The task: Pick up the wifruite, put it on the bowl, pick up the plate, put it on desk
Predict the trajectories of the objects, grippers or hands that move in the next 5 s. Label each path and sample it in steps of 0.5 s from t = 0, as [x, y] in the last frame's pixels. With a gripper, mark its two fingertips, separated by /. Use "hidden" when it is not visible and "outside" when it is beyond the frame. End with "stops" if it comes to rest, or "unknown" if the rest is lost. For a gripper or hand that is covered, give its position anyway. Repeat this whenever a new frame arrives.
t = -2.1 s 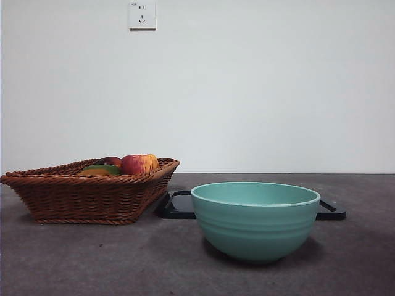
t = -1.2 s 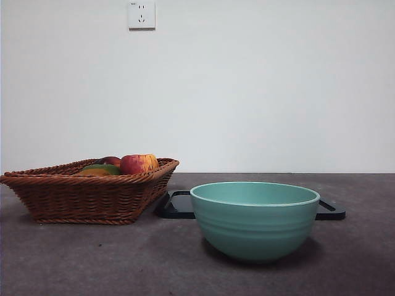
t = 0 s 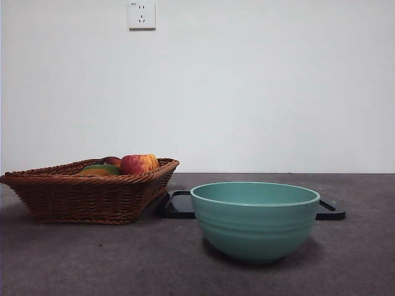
brown kiwifruit: [94, 184] [94, 184] [94, 184] [94, 184] [94, 184] [94, 184] [94, 184] [101, 141] [159, 154] [235, 190] [258, 219]
left black gripper: outside outside outside [26, 54]/[66, 18] [59, 133]/[105, 126] [73, 176]/[116, 176] [79, 178]/[113, 179] [88, 133]/[124, 137] [145, 146]/[187, 153] [221, 185]/[267, 193] [242, 208]/[293, 213]

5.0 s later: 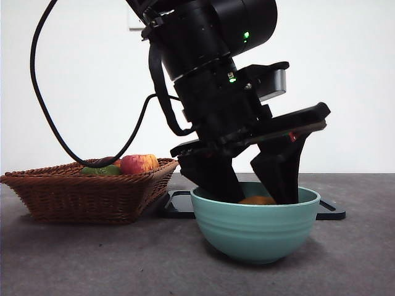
brown kiwifruit: [259, 220] [262, 222] [262, 222] [262, 222] [262, 222] [262, 222] [261, 222] [259, 222] hidden [254, 145] hidden
teal bowl: [256, 221] [256, 221] [256, 221] [256, 221] [256, 221] [256, 221] [255, 221] [251, 217] [232, 160] [242, 164] [236, 186]
left black gripper: [243, 208]/[293, 213] [226, 153]/[271, 147] [129, 24]/[161, 1] [80, 62]/[106, 11] [73, 68]/[97, 13] stops
right black gripper: outside outside outside outside outside [322, 111]/[355, 132] [289, 181]/[314, 187] [288, 198]/[296, 199] [267, 145]/[274, 147] [270, 153]/[275, 154] [261, 167]/[271, 169]

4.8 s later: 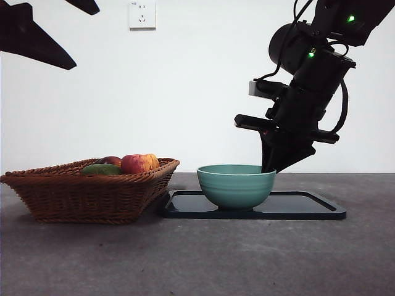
left black gripper: [73, 67]/[98, 12] [73, 67]/[98, 12] [73, 67]/[98, 12] [73, 67]/[98, 12] [73, 67]/[98, 12] [105, 45]/[130, 3] [182, 62]/[207, 34] [219, 132]/[243, 125] [227, 166]/[250, 168] [231, 181]/[253, 184] [231, 188]/[249, 190]
right black gripper: [264, 176]/[268, 178] [257, 156]/[275, 158] [302, 32]/[323, 42] outside outside outside outside outside outside outside outside

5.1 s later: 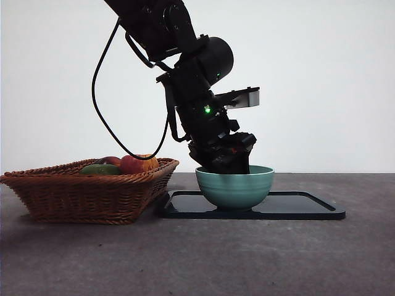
brown kiwifruit: hidden [236, 117] hidden [86, 91] [89, 174] [94, 186] [95, 186] stops
left black gripper: [231, 189]/[248, 191] [224, 111]/[250, 113] outside [67, 85]/[107, 86] [73, 172]/[109, 173] [73, 181]/[114, 183] [76, 154]/[116, 148] [87, 95]/[123, 71] [84, 59]/[112, 15] stops
right black gripper: outside outside outside outside outside outside outside outside outside [340, 16]/[368, 38] [281, 111]/[308, 120]

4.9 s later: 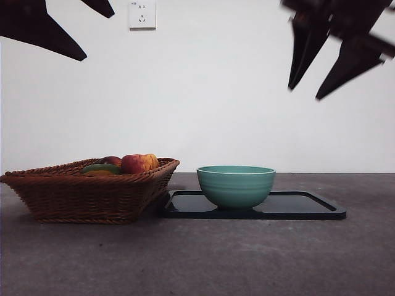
teal bowl: [236, 187] [236, 187] [238, 182] [255, 68] [258, 101] [248, 198] [248, 219] stops
left black gripper: [84, 59]/[112, 15] [84, 59]/[112, 15] [83, 59]/[110, 17] [81, 61]/[109, 18] [81, 61]/[108, 18] [81, 61]/[108, 18] [81, 61]/[108, 18] [81, 61]/[108, 18] [76, 64]/[104, 20] [76, 64]/[104, 20] [82, 53]/[94, 36]
right black gripper: [290, 89]/[318, 99] [259, 167]/[285, 173] [264, 176]/[269, 178] [287, 67]/[294, 70] [291, 93]/[300, 97] [281, 185]/[290, 188] [277, 205]/[297, 209] [282, 159]/[319, 167] [349, 64]/[383, 91] [377, 38]/[392, 71] outside

